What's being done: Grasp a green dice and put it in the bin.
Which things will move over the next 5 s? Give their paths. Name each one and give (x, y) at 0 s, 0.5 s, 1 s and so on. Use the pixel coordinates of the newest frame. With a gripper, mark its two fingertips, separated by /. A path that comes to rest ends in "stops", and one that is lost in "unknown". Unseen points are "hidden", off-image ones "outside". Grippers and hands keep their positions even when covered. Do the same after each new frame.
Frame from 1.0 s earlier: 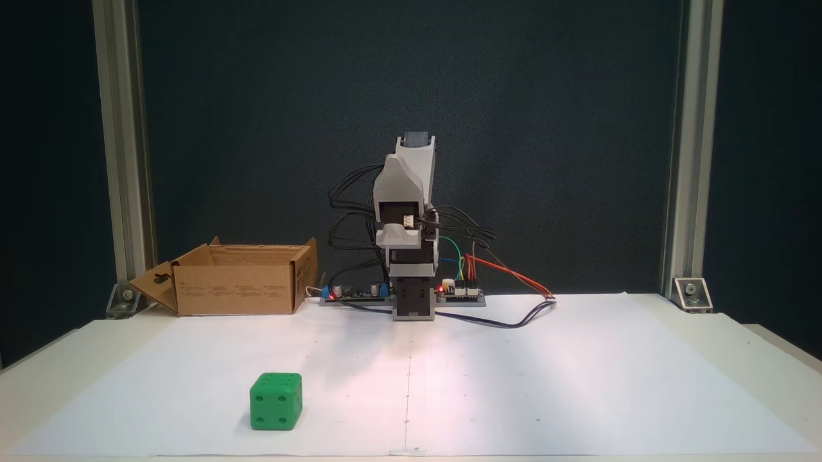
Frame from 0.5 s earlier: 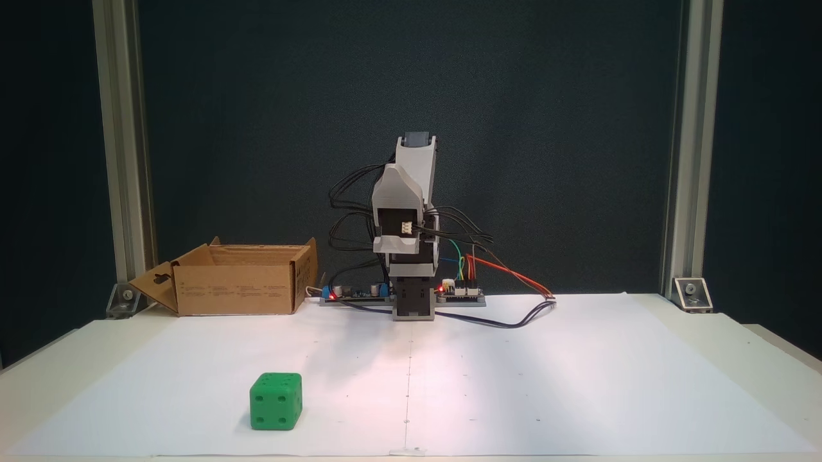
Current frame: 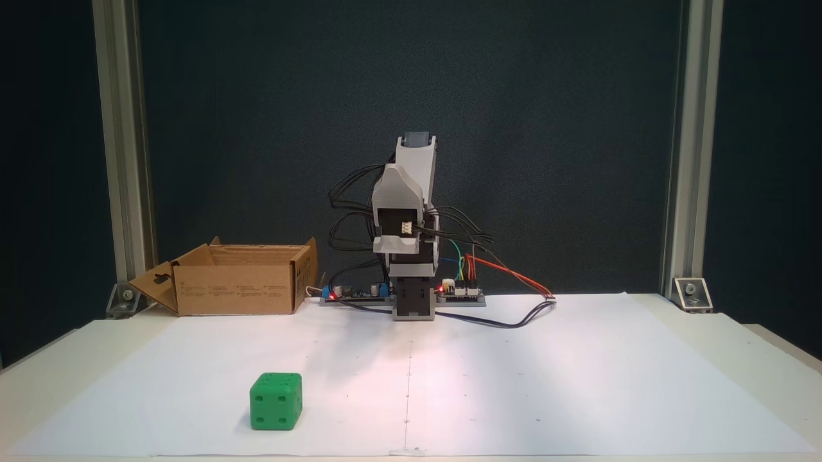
robot gripper: (388, 246)/(390, 166) (383, 233)/(386, 197) (372, 182)/(376, 258) (347, 207)/(367, 241) (302, 240)/(334, 253) (292, 286)/(313, 290) (288, 350)/(309, 336) (270, 383)/(294, 368) (257, 407)/(289, 386) (251, 422)/(286, 397) (257, 424)/(288, 399)

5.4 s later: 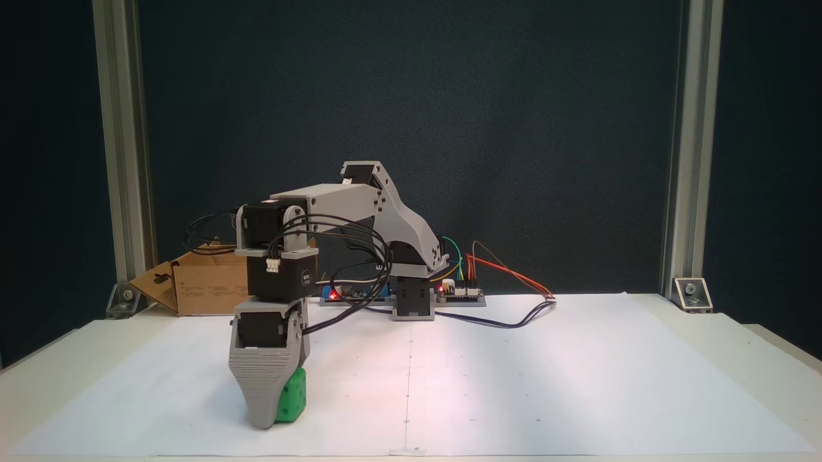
green dice: (280, 394) (276, 300) (266, 243) (248, 240) (238, 262) hidden hidden hidden hidden hidden hidden
robot gripper: (262, 426)/(289, 400) (255, 324)/(288, 307) (243, 259)/(281, 250) (225, 248)/(266, 248) (214, 266)/(257, 268) (175, 170)/(218, 210) (275, 141)/(300, 212) (394, 214)/(398, 278) (396, 228)/(398, 304) (399, 231)/(401, 299) (399, 225)/(400, 205)

